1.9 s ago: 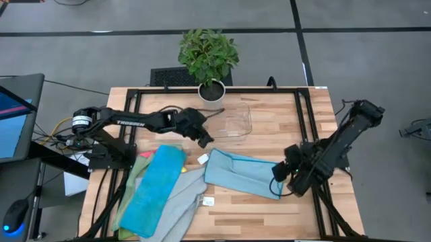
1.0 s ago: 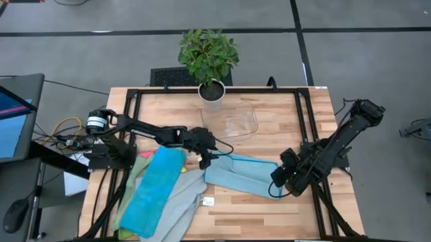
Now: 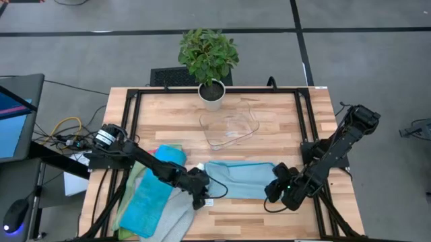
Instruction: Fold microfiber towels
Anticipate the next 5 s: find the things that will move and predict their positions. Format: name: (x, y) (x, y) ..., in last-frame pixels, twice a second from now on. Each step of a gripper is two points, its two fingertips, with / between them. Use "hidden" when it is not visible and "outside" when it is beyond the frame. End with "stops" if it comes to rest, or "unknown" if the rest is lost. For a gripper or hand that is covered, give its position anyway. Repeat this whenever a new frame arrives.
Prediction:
robot's left gripper: (207, 193)/(208, 198) (208, 161)/(209, 165) (217, 153)/(218, 157) (205, 142)/(207, 145) (202, 158)/(205, 164) (197, 165)/(204, 171) (200, 171)/(207, 176) (204, 171)/(207, 173) (209, 171)/(209, 171) stops
robot's right gripper: (266, 187)/(272, 182) (265, 186)/(271, 181) (264, 183)/(270, 178) (264, 183)/(270, 178) (263, 182)/(270, 177) (264, 182)/(270, 176) (264, 181)/(270, 176) (264, 181)/(270, 176) (269, 169)/(277, 164) (267, 166)/(272, 159) (268, 169)/(272, 162)

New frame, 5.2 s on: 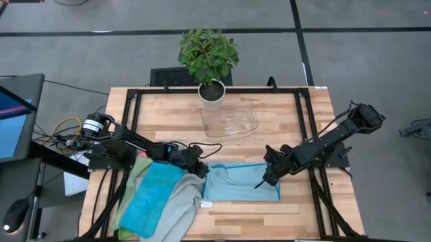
robot's left gripper: (209, 172)/(209, 172) (209, 171)/(209, 171) (213, 175)/(213, 175) (211, 168)/(211, 168) (210, 165)/(211, 166) (202, 163)/(206, 167) (211, 170)/(213, 176) (208, 188)/(209, 190) (210, 192)/(210, 192) (207, 195)/(207, 195) (207, 196)/(207, 196)
robot's right gripper: (268, 169)/(272, 162) (270, 165)/(270, 164) (273, 163)/(273, 163) (282, 162)/(282, 162) (281, 163)/(282, 161) (276, 171)/(283, 164) (273, 199)/(277, 193) (274, 204)/(279, 199) (274, 205)/(278, 200) (275, 205)/(279, 200) (281, 207)/(285, 202)

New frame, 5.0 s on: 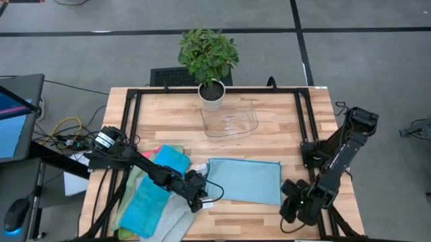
robot's right gripper: (281, 207)/(285, 202) (280, 207)/(280, 201) (279, 209)/(278, 197) (280, 209)/(280, 199) (279, 201)/(279, 200) (258, 195)/(258, 194) (247, 199)/(246, 198) (242, 199)/(242, 197) (240, 196)/(239, 192) (238, 196)/(237, 186) (265, 198)/(262, 188)

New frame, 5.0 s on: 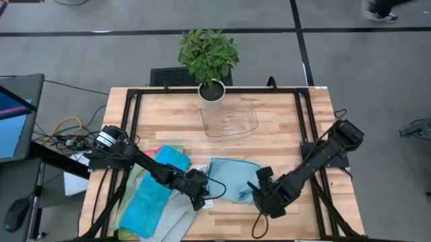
robot's left gripper: (209, 194)/(209, 194) (209, 193)/(209, 193) (210, 192)/(210, 192) (209, 192)/(209, 192) (209, 191)/(209, 191) (209, 191)/(209, 191) (209, 190)/(209, 190) (210, 189)/(210, 189) (210, 190)/(210, 190) (214, 189)/(214, 189) (231, 191)/(231, 191)
robot's right gripper: (265, 198)/(262, 188) (269, 194)/(266, 185) (269, 192)/(267, 184) (269, 189)/(269, 188) (260, 181)/(259, 181) (246, 170)/(246, 169) (240, 169)/(239, 166) (242, 158)/(242, 149) (260, 181)/(260, 173) (258, 174)/(258, 167) (256, 170)/(256, 168)

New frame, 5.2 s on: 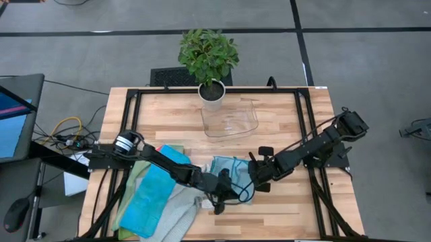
robot's left gripper: (241, 197)/(241, 197) (242, 192)/(242, 192) (236, 192)/(236, 192) (234, 192)/(234, 192) stops
robot's right gripper: (256, 170)/(256, 169) (256, 170)/(256, 170) (257, 165)/(257, 164) (255, 163)/(254, 159) (256, 164)/(258, 155) (258, 167)/(260, 159) (258, 162)/(259, 157) (255, 157)/(255, 157) (260, 163)/(261, 157) (255, 160)/(256, 154) (256, 159)/(256, 158)

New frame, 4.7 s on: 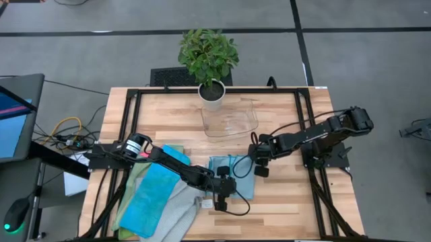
light blue microfiber towel: (232, 177) (232, 177) (231, 175) (232, 175) (233, 175) (233, 178) (236, 183) (238, 186) stops
robot's right gripper: (255, 160)/(256, 156) (255, 155)/(255, 154) (254, 149)/(253, 147) (256, 150)/(253, 146) (249, 184)/(249, 179) (250, 196)/(251, 193) (256, 204)/(256, 201) (247, 206)/(247, 203) (237, 204)/(237, 197) (235, 208)/(235, 202) (236, 208)/(236, 207)

